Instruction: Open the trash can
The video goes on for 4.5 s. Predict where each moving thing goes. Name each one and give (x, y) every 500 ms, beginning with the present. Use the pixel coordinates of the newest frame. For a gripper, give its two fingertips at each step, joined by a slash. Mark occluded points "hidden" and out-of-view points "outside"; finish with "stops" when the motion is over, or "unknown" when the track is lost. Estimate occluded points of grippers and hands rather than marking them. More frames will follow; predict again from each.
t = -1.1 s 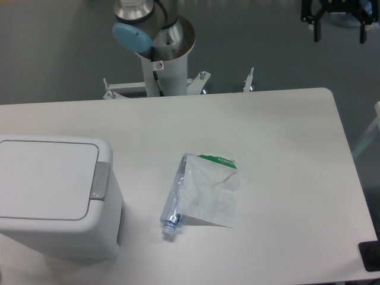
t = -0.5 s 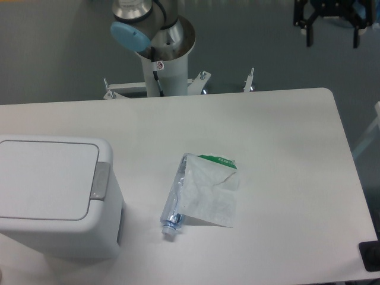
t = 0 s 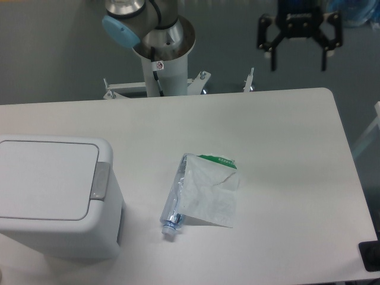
white trash can lid: (45, 180) (45, 180) (45, 180) (45, 180) (45, 180) (45, 180) (45, 180) (45, 180) (40, 177) (2, 156)
gripper: (324, 68)/(277, 69) (272, 101)/(224, 103) (232, 138)/(184, 138) (192, 169)/(144, 170) (167, 187)/(118, 186) (154, 192)/(106, 189) (150, 192)/(103, 189) (151, 193)/(104, 190) stops

